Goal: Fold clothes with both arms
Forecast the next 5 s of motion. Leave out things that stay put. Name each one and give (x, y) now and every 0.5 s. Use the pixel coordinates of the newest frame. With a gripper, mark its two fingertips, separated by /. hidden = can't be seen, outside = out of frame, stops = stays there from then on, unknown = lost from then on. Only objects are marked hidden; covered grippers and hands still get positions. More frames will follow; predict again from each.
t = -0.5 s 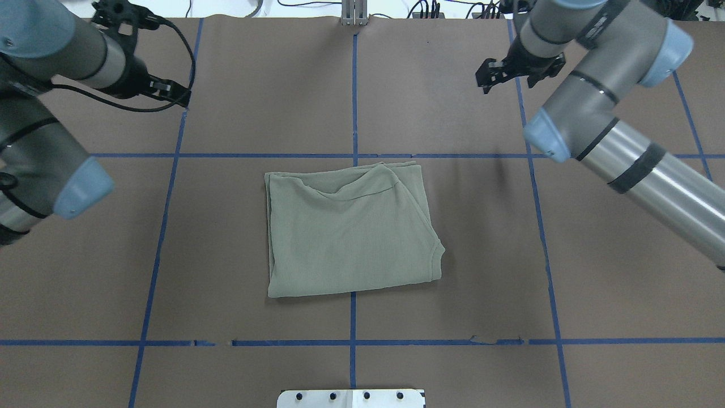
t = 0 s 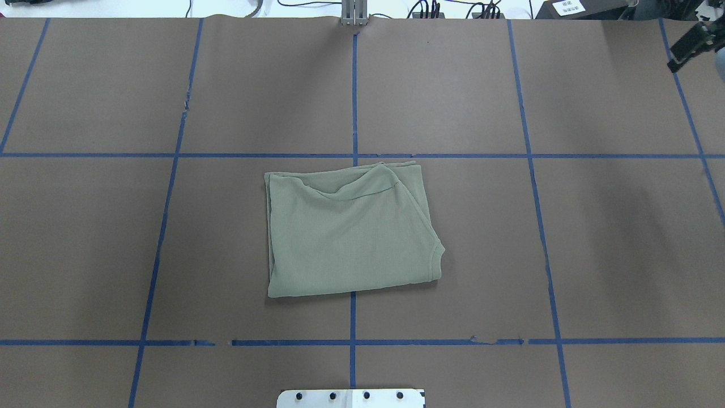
robot's right gripper: (677, 73)/(720, 61) outside outside outside outside outside outside outside outside outside outside

